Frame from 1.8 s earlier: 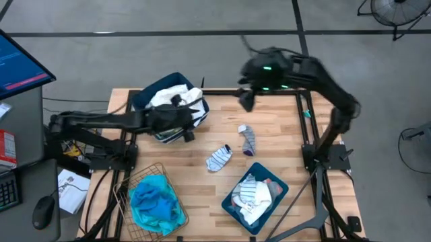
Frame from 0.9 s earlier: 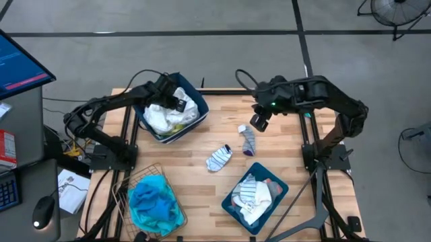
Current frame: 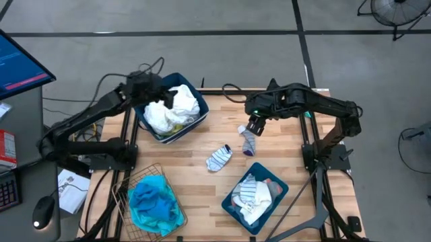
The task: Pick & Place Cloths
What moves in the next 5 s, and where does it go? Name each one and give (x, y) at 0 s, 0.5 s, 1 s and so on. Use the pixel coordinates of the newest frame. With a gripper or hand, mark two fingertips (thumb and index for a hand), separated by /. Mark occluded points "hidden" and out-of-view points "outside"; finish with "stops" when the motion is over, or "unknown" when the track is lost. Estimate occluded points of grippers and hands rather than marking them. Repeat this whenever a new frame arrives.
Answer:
white cloth: (179, 103) (179, 104) (175, 107) (141, 136) (95, 167) (118, 164) (143, 161) (133, 222) (151, 212) stops
robot's left gripper: (172, 86)/(178, 90) (178, 93)/(185, 97) (184, 93)/(184, 93) (145, 121)/(145, 121) (116, 136)/(116, 136) (138, 142)/(138, 142) (134, 160)/(134, 160) (144, 205)/(144, 205) (149, 188)/(149, 188) (149, 183)/(149, 183) (147, 183)/(148, 190)
robot's right gripper: (252, 115)/(259, 104) (252, 118)/(258, 107) (251, 123)/(257, 111) (250, 122)/(257, 111) (249, 122)/(256, 112) (248, 126)/(255, 115) (248, 126)/(255, 115) (248, 126)/(255, 115) (248, 131)/(255, 120) (248, 134)/(254, 122) (245, 134)/(251, 122)

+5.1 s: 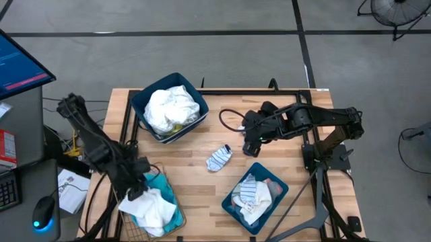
gray and purple striped sock: (248, 140) (248, 140) (248, 140) (245, 140) (242, 141) (248, 157) (254, 174) (260, 190) stops
light blue striped sock: (219, 158) (219, 158) (219, 158) (219, 158) (219, 158) (219, 158) (219, 158) (219, 158) (220, 158) (220, 158) (241, 171)
robot's left gripper: (146, 182)/(148, 190) (149, 177)/(149, 186) (155, 173)/(155, 181) (158, 166)/(160, 174) (159, 164)/(160, 172) (161, 158)/(162, 166) (161, 158)/(162, 165) (161, 158)/(162, 165) (161, 158)/(162, 165) (161, 156)/(163, 163) (161, 153)/(163, 160)
robot's right gripper: (244, 134)/(250, 122) (238, 126)/(245, 117) (245, 135)/(253, 129) (249, 139)/(250, 138) (245, 134)/(245, 134) (260, 178)/(260, 178) (260, 186)/(266, 183) (242, 167)/(255, 159) (219, 156)/(230, 149) (223, 155)/(225, 154) (239, 154)/(239, 154)

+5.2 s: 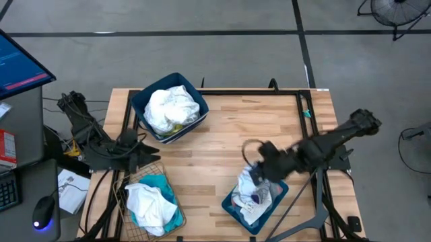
light blue striped sock: (249, 177) (253, 193) (257, 196) stops
robot's left gripper: (160, 151)/(161, 158) (157, 147)/(157, 153) (156, 149)/(155, 154) (138, 142)/(127, 154) (109, 131)/(94, 144) (122, 157)/(107, 169) (141, 174)/(129, 185) (153, 175)/(142, 186) stops
robot's right gripper: (252, 168)/(252, 168) (262, 189)/(262, 189) (259, 193)/(267, 186) (263, 167)/(267, 152) (293, 131)/(291, 114) (289, 144)/(284, 131) (278, 155)/(274, 141) (274, 154)/(272, 140) stops

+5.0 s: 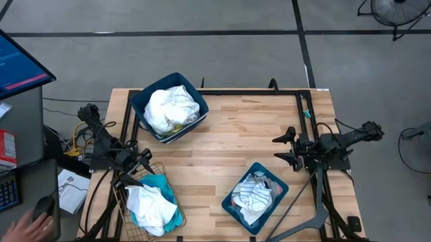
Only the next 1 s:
human hand: (13, 223)/(31, 210) (36, 208)/(53, 210) (35, 206)/(53, 206)

